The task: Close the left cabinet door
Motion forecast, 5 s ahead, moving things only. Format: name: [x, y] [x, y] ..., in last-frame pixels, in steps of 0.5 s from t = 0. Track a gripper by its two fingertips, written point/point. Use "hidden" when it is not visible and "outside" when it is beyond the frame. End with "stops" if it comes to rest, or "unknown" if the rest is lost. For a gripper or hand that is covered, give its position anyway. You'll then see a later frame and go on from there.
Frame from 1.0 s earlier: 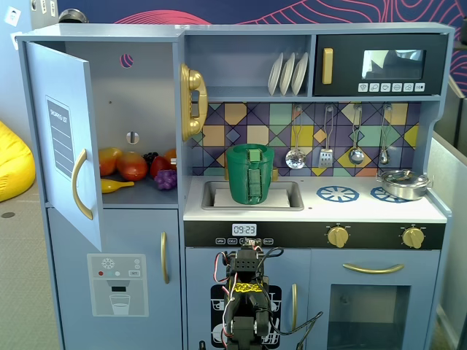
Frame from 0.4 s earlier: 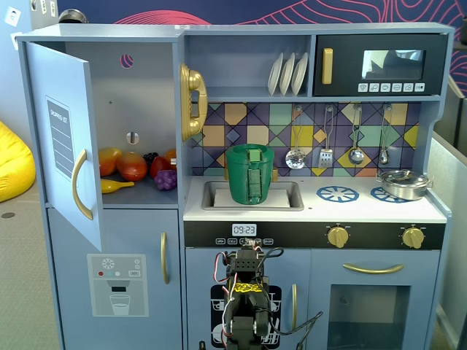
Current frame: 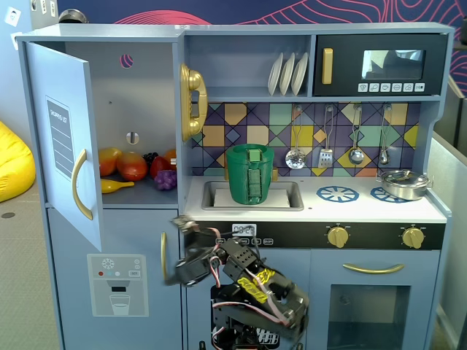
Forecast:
blue cabinet door with shopping list: [66, 139] [66, 139] [66, 139] [77, 137] [92, 132] [99, 127] [105, 122] stops
black robot gripper: [175, 270]/[164, 281] [65, 263]/[62, 274] [31, 252]/[28, 263] [53, 230]/[49, 241] [89, 203]/[83, 213] [115, 192]/[108, 200] [142, 180]/[133, 187] [170, 199]/[160, 204] [220, 226]/[209, 229] [251, 261]/[240, 261] [252, 261]/[241, 261]

